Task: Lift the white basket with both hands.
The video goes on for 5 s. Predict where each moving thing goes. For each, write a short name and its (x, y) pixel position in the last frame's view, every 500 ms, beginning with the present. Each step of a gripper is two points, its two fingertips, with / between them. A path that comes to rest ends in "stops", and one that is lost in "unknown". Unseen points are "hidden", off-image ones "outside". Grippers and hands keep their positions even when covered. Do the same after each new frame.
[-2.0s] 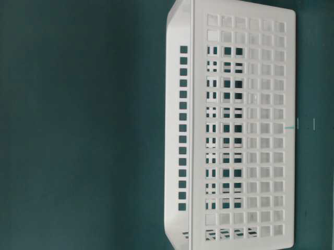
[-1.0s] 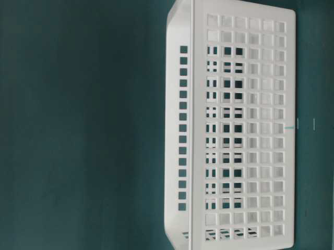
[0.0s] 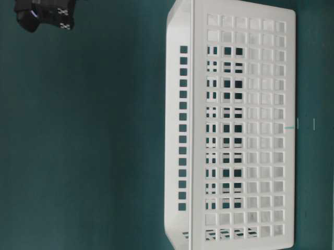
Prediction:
white perforated plastic basket: (231, 126) (231, 126) (231, 126) (231, 126) (231, 126) (231, 127) (231, 130) (231, 128) (221, 126) (222, 126) (231, 128)
right gripper: outside (150, 9)/(150, 12) (176, 21)/(176, 24) (202, 34)/(202, 37) (220, 41)/(220, 44) (225, 38)/(223, 42) (230, 30)/(220, 36) (231, 29)/(220, 34) (220, 25)/(209, 31) (221, 23)/(209, 30) (231, 12)/(227, 19)
left gripper: outside outside outside outside (209, 208)/(209, 211) (218, 218)/(215, 219) (223, 239)/(214, 233) (223, 238)/(214, 231) (212, 236)/(202, 231) (211, 238)/(202, 232) (219, 249)/(210, 244)

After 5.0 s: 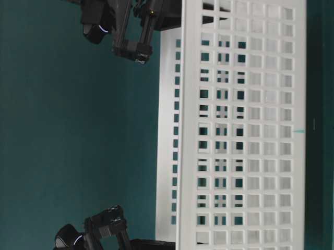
white perforated plastic basket: (232, 128) (249, 127) (263, 130) (276, 131) (279, 131) stops
right gripper: (232, 11)/(228, 19) (254, 0)/(247, 2) (269, 0)/(258, 0) (284, 0)/(274, 0) (288, 0)/(277, 0) (290, 0)/(279, 0) (286, 0)/(277, 2) (283, 7)/(279, 10) (235, 4)/(234, 6) (130, 14)/(129, 18) (68, 15)/(66, 19)
left gripper: (219, 249)/(210, 244) (237, 249)/(227, 249) outside outside outside outside (264, 240)/(256, 230) (258, 240)/(253, 233) outside outside outside

